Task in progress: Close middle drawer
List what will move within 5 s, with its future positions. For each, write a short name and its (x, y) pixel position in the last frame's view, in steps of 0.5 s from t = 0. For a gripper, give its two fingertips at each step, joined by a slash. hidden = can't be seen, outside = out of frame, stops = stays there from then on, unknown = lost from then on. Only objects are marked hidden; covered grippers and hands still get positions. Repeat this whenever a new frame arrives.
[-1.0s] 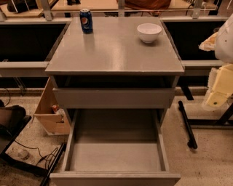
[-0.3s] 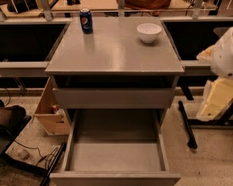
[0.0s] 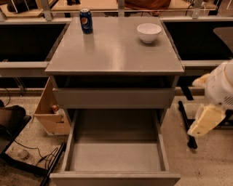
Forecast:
grey middle drawer: (115, 149) (115, 149) (115, 149) (115, 149) (115, 149) (115, 149) (115, 149) (115, 147) (115, 143) (115, 138) (115, 136)
robot gripper with yellow fingers: (189, 134)/(193, 84) (177, 146)/(181, 123) (174, 159)/(175, 155) (173, 159)/(175, 155) (169, 164)/(170, 160) (162, 175)/(163, 171) outside (139, 184)/(141, 183) (131, 179)/(132, 175) (129, 173)/(131, 169) (128, 165)/(129, 161)

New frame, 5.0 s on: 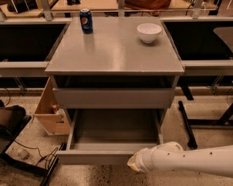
grey middle drawer: (115, 136) (115, 133) (115, 132) (116, 127) (116, 125) (115, 123) (116, 120) (116, 118) stops
robot gripper with yellow fingers: (128, 165)/(129, 161) (127, 162)/(128, 158) (126, 156)/(127, 152) (126, 152)/(128, 149) (126, 147)/(127, 144) (125, 142)/(127, 139) (126, 137)/(128, 133) (126, 133)/(128, 130) (126, 133)/(128, 130) (123, 143)/(129, 125) (123, 150)/(131, 123)

